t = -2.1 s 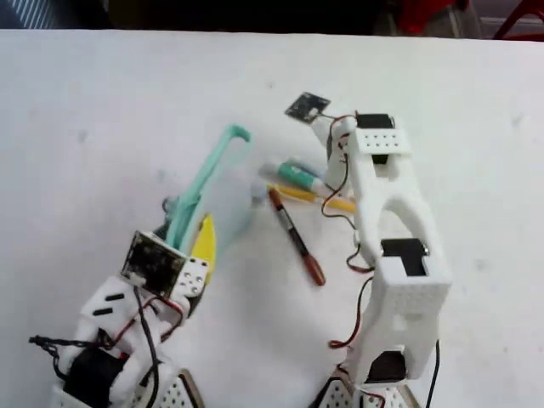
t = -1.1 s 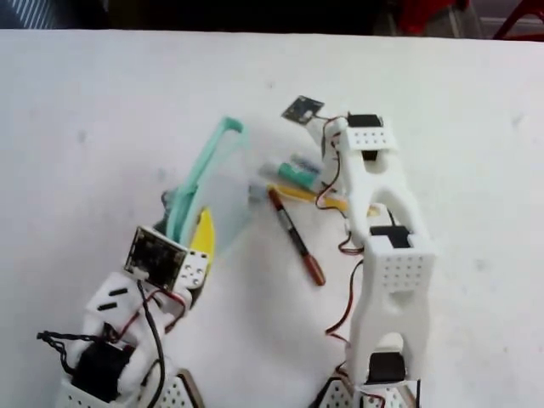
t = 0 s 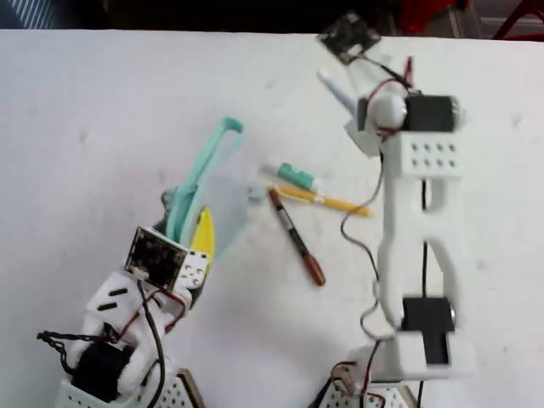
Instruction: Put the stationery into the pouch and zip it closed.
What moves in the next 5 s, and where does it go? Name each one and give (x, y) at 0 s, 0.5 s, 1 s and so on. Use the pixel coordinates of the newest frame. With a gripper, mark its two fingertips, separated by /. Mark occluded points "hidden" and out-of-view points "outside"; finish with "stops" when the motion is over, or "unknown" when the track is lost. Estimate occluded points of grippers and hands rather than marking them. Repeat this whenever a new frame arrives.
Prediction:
lavender pen: (361, 116) (336, 99) (268, 89) (225, 73) (225, 79) (231, 100) (230, 123) (229, 147) (235, 171) (237, 187) (237, 187)
left gripper: (192, 203)/(207, 207) (192, 203)/(207, 207) (192, 203)/(207, 207) (192, 203)/(207, 207) (192, 203)/(207, 207) (193, 203)/(208, 207) (179, 191)/(220, 209) (167, 183)/(227, 212) stops
right gripper: (360, 123)/(371, 115) (325, 104)/(344, 97) (252, 87)/(275, 80) (209, 67)/(231, 61) (208, 71)/(230, 65) (215, 96)/(237, 90) (215, 122)/(237, 115) (205, 130)/(235, 115) (239, 116)/(278, 102) (300, 111)/(339, 99) (337, 177)/(363, 154)

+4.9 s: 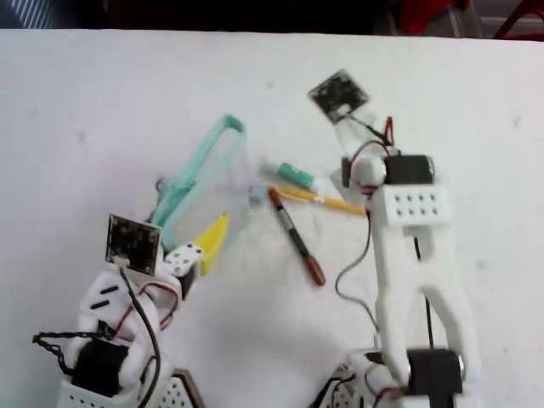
yellow pen: (320, 200) (320, 200) (320, 200) (320, 199) (320, 199) (334, 186) (357, 164) (380, 143) (337, 121) (294, 100) (238, 82)
right gripper: (342, 173)/(368, 150) (319, 195)/(340, 172) (323, 208)/(338, 184) (325, 209)/(336, 190) (325, 208)/(333, 195) (337, 194)/(345, 184) (358, 173)/(368, 163) (378, 151)/(390, 143) (330, 129)/(346, 122) (282, 107)/(302, 101) (227, 89)/(246, 85)

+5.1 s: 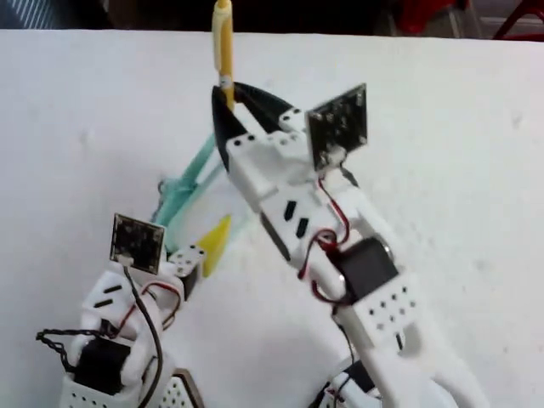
translucent pouch with teal zipper: (208, 195) (208, 195) (208, 195) (208, 195) (208, 195) (201, 195) (194, 194) (192, 194) (197, 193) (205, 192) (214, 199)
lavender pen: hidden hidden hidden (239, 189) (239, 189) (233, 187) (227, 185) (225, 184) (228, 185) (234, 187) hidden
yellow pen: (226, 78) (210, 95) hidden (239, 192) (239, 192) (232, 188) (225, 185) (224, 184) (227, 185) (232, 188) hidden
brown and black marker: hidden hidden hidden (297, 237) (297, 237) (297, 237) (298, 237) (305, 238) (314, 215) (323, 176) (293, 167)
left gripper: (170, 184)/(230, 214) (170, 184)/(230, 215) (170, 184)/(230, 215) (170, 184)/(230, 214) (170, 184)/(230, 214) (156, 182)/(214, 208) (146, 181)/(203, 204) (144, 180)/(201, 203) (152, 181)/(210, 207) (165, 183)/(224, 214) (174, 190)/(236, 229)
right gripper: (215, 86)/(235, 82) (201, 107)/(218, 105) (199, 122)/(231, 110) (227, 106)/(268, 91) (292, 128)/(327, 115) (288, 191)/(317, 178) (282, 220)/(299, 212) (290, 217)/(302, 211) (298, 188)/(310, 183) (303, 145)/(318, 140) (272, 136)/(286, 126)

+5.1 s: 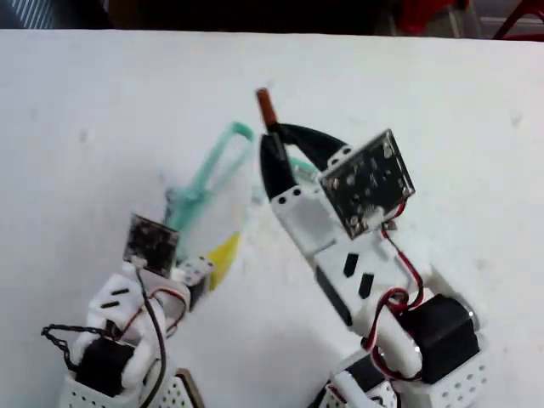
translucent pouch with teal zipper: (216, 201) (224, 208) (224, 208) (224, 208) (224, 208) (204, 202) (137, 195) (98, 197) (115, 192) (173, 176) (222, 175)
lavender pen: hidden hidden hidden hidden hidden hidden (159, 192) (122, 192) (138, 189) (196, 180) (241, 186)
yellow pen: hidden hidden hidden hidden hidden hidden (162, 187) (125, 186) (140, 183) (198, 177) (245, 185)
brown and black marker: (285, 166) (249, 110) (226, 104) (234, 136) (238, 156) hidden (162, 190) (125, 190) (142, 188) (198, 180) (243, 187)
small light blue eraser: (243, 193) hidden hidden hidden hidden hidden (241, 193) hidden hidden hidden (332, 105)
left gripper: (176, 191)/(239, 232) (188, 195)/(246, 238) (188, 195)/(246, 238) (188, 195)/(246, 238) (188, 195)/(246, 238) (163, 190)/(217, 224) (76, 183)/(136, 204) (28, 183)/(100, 204) (53, 178)/(117, 199) (128, 179)/(171, 194) (190, 190)/(217, 201)
right gripper: (264, 134)/(277, 124) (240, 82)/(258, 73) (213, 71)/(233, 66) (223, 111)/(241, 106) (231, 135)/(258, 124) (249, 141)/(287, 123) (255, 172)/(279, 150) (236, 201)/(249, 175) (236, 202)/(244, 182) (275, 162)/(286, 148) (309, 118)/(329, 109)

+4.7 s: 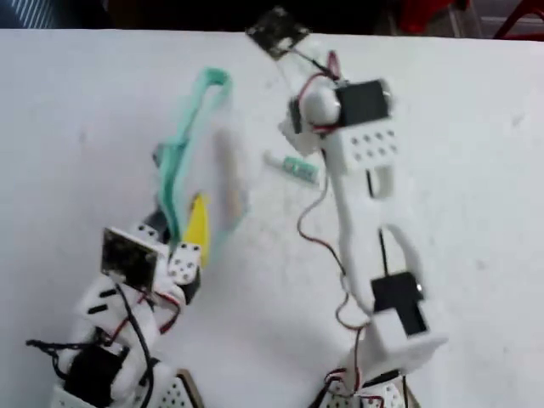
translucent pouch with teal zipper: (205, 168) (234, 180) (232, 188) (231, 196) (229, 203) (225, 208) (222, 212) (220, 212) (220, 212) (217, 212) (195, 206)
lavender pen: (228, 176) (250, 193) (250, 200) (250, 208) (250, 212) hidden hidden hidden hidden hidden hidden
yellow pen: (230, 174) (255, 193) (255, 200) (256, 207) (256, 214) (255, 220) (255, 225) hidden hidden hidden hidden
brown and black marker: (229, 176) (252, 194) (253, 201) (253, 208) (253, 212) hidden hidden hidden hidden hidden hidden
small light blue eraser: hidden (332, 105) (316, 107) (300, 109) (278, 111) (246, 114) (223, 122) (229, 147) (225, 159) (241, 171) hidden
left gripper: (168, 183)/(201, 193) (204, 196)/(228, 206) (206, 205)/(226, 216) (207, 215)/(225, 225) (208, 221)/(225, 232) (208, 221)/(227, 234) (208, 221)/(230, 235) (208, 220)/(230, 234) (208, 219)/(229, 234) (202, 217)/(226, 231) (168, 206)/(198, 218)
right gripper: (301, 136)/(314, 124) (314, 106)/(338, 99) (298, 106)/(324, 98) (281, 106)/(309, 98) (259, 107)/(287, 99) (228, 111)/(255, 101) (206, 118)/(230, 108) (210, 141)/(234, 132) (206, 152)/(233, 142) (218, 161)/(250, 142) (246, 161)/(272, 139)

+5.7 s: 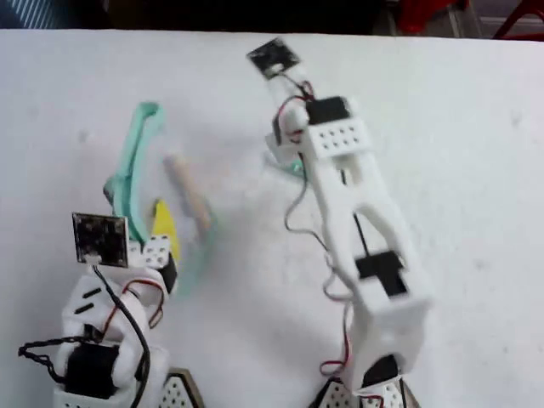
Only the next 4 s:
translucent pouch with teal zipper: (165, 198) (164, 198) (184, 196) (216, 193) (239, 201) (242, 212) (239, 216) (239, 216) (246, 220)
yellow pen: (190, 191) (190, 191) (207, 192) (236, 192) hidden hidden hidden hidden hidden
brown and black marker: (188, 194) (187, 194) (205, 194) (235, 194) hidden hidden hidden hidden hidden
green and white glue stick: (294, 167) (294, 166) hidden hidden (277, 118) (266, 132) (257, 145) (268, 145) (283, 156)
left gripper: (119, 191)/(160, 199) (119, 191)/(160, 199) (144, 193)/(179, 201) (185, 195)/(212, 204) (216, 203)/(238, 217) (222, 208)/(248, 223) (215, 200)/(251, 222) (210, 191)/(250, 223) (217, 201)/(250, 231)
right gripper: (286, 161)/(302, 135) (286, 170)/(296, 150) (287, 154)/(297, 138) (287, 122)/(302, 109) (269, 115)/(294, 102) (245, 128)/(274, 115) (235, 135)/(265, 126) (248, 133)/(278, 129) (265, 145)/(295, 145)

